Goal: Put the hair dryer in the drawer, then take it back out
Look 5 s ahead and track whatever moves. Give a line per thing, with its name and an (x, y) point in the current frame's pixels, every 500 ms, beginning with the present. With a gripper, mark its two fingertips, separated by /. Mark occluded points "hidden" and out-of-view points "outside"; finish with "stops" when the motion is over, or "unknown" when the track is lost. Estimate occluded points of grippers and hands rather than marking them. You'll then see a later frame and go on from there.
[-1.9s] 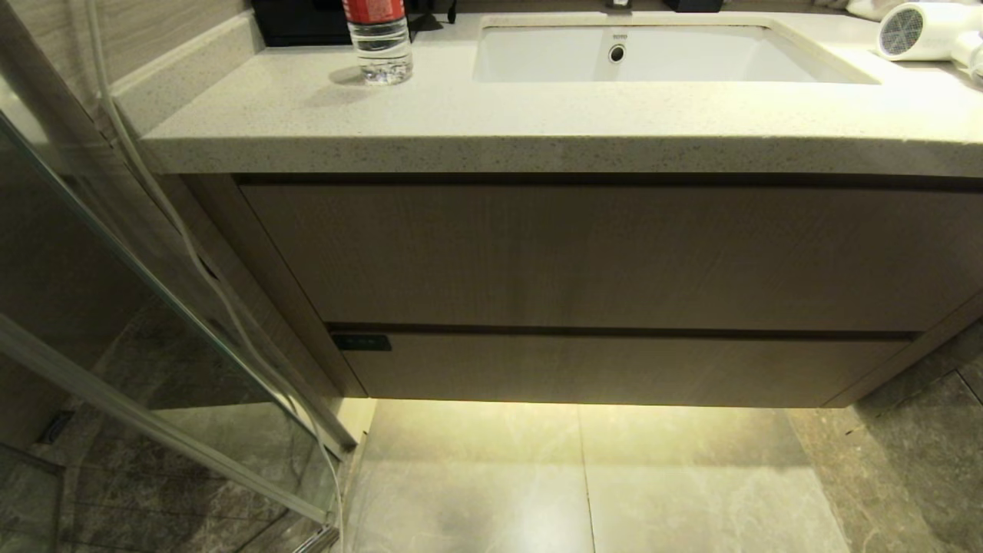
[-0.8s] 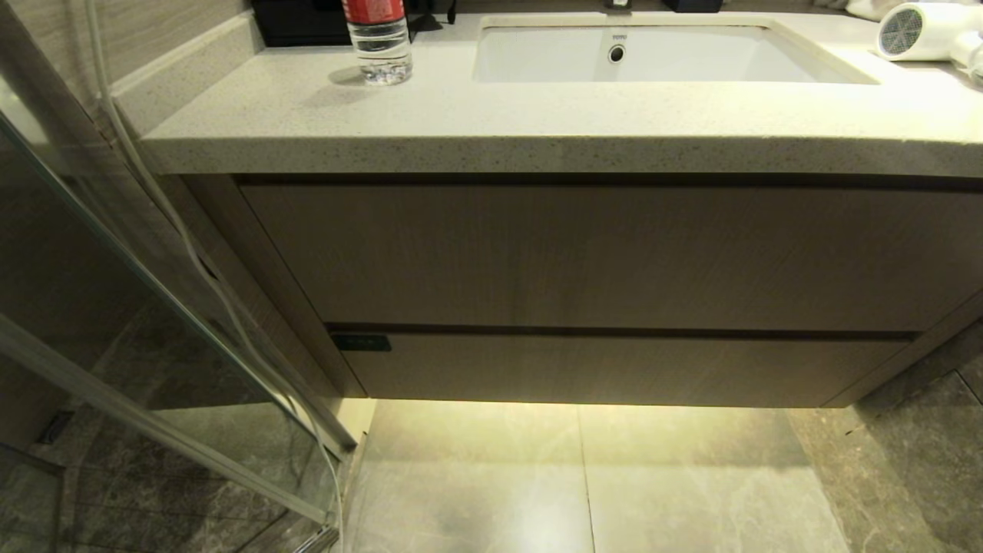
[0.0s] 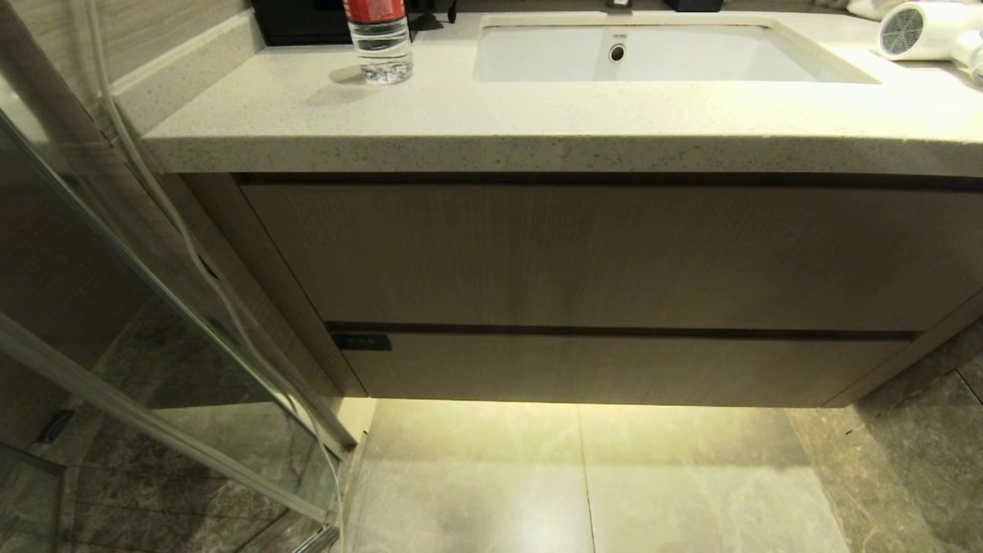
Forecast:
robot's right gripper: outside outside (822, 434)/(821, 431) (705, 366)/(704, 364) (690, 406)/(687, 395) (666, 430)/(655, 379) (642, 426)/(639, 365) (624, 411)/(629, 348) (613, 396)/(621, 334) stops

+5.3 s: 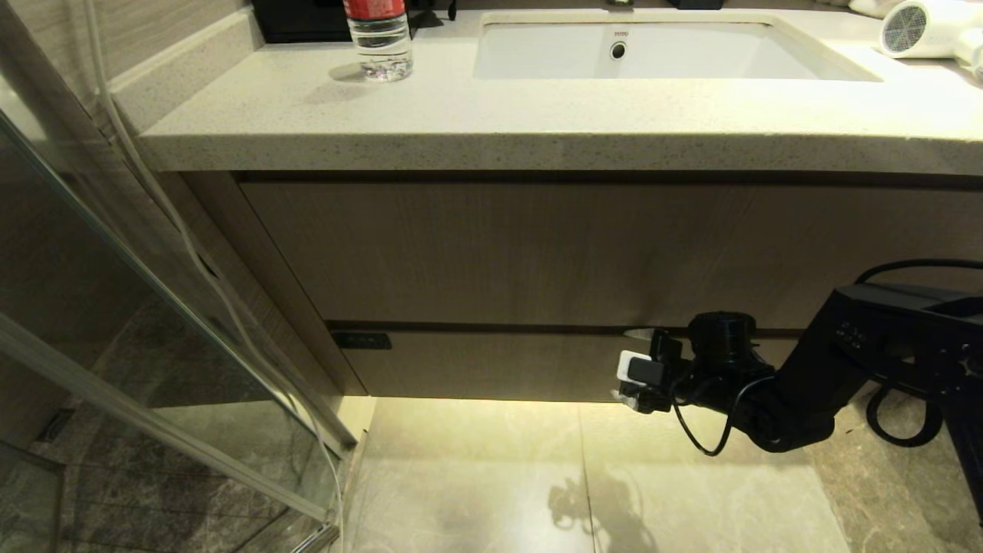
wooden vanity drawer: (611, 369) (611, 369) (611, 369) (613, 373) (618, 397) (623, 414) (626, 423) (628, 433) (630, 444) (631, 458) (631, 461)
robot's right gripper: (610, 391)/(622, 332) (607, 383)/(619, 325) (603, 388)/(615, 331) (611, 419)/(617, 359) (624, 442)/(626, 378) (673, 435)/(668, 359) (837, 481)/(824, 385) (970, 459)/(971, 455) outside outside outside

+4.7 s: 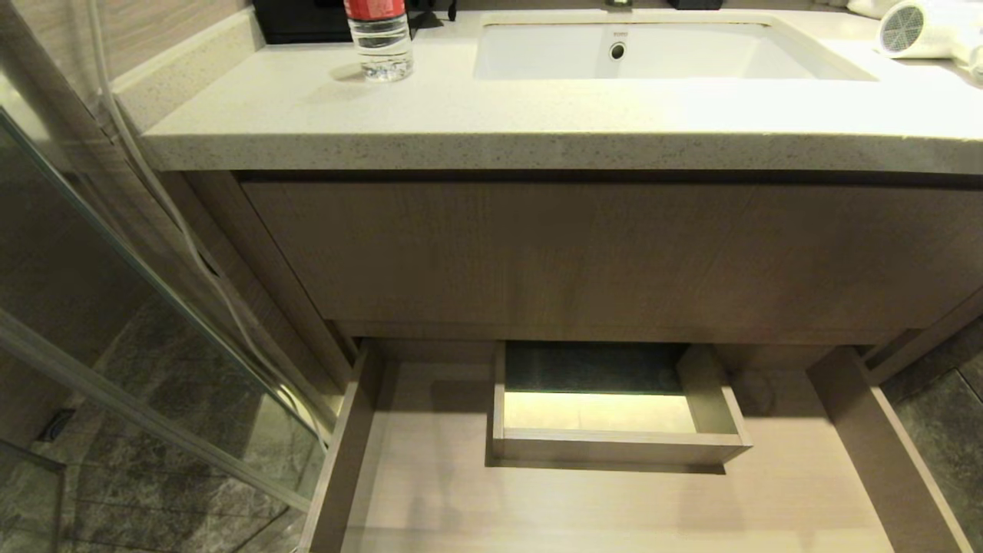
wooden vanity drawer: (631, 461) (631, 461) (631, 461) (631, 461) (631, 461) (631, 461) (631, 461) (630, 462) (666, 480) (690, 491) (691, 492)

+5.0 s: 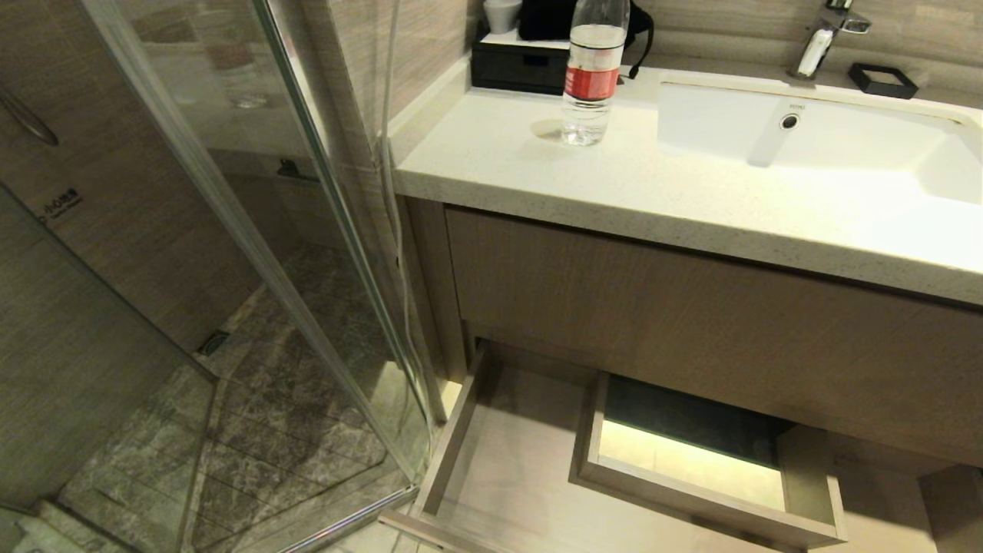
wooden vanity drawer: (691, 492) (691, 492) (695, 493) (718, 507) (707, 501) (696, 496) (674, 488) (621, 477) stops

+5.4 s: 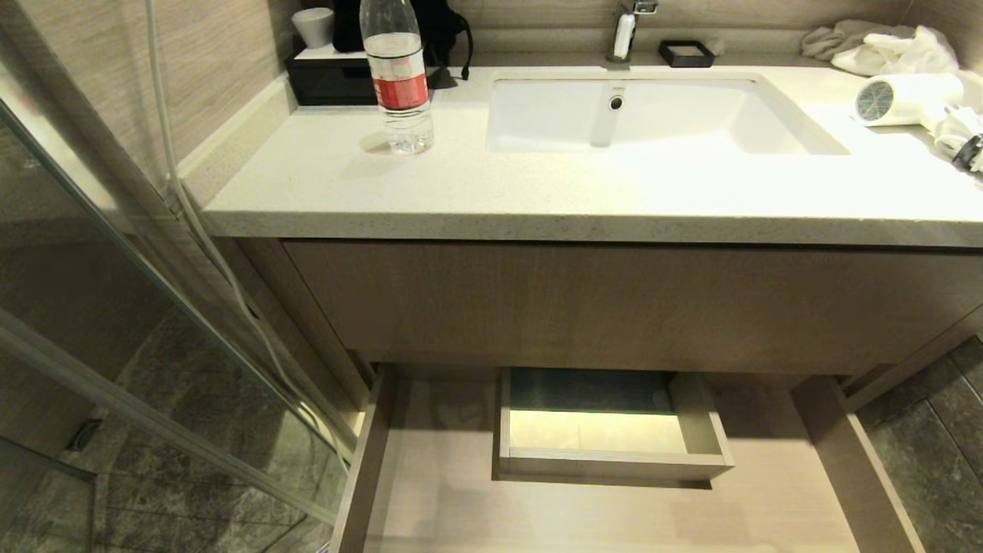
wooden vanity drawer: (619, 476) (626, 482) (670, 503) (685, 511) (687, 512) (687, 512) (700, 517) (715, 523) (706, 520) (677, 509) (649, 498)

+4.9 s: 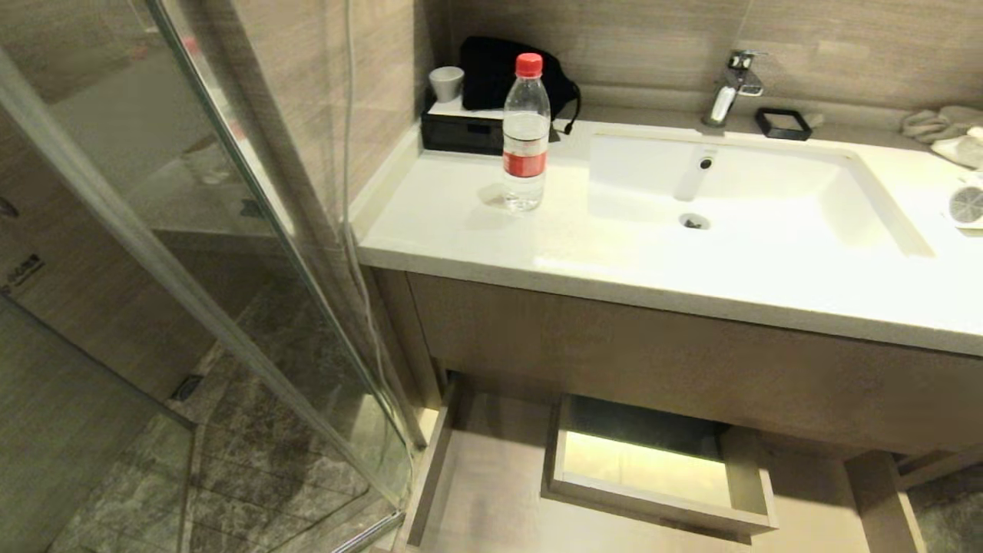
wooden vanity drawer: (651, 499) (634, 493) (610, 487) (593, 482) (593, 482) (593, 482) (593, 482) (592, 484) (592, 487) (630, 501) (670, 513)

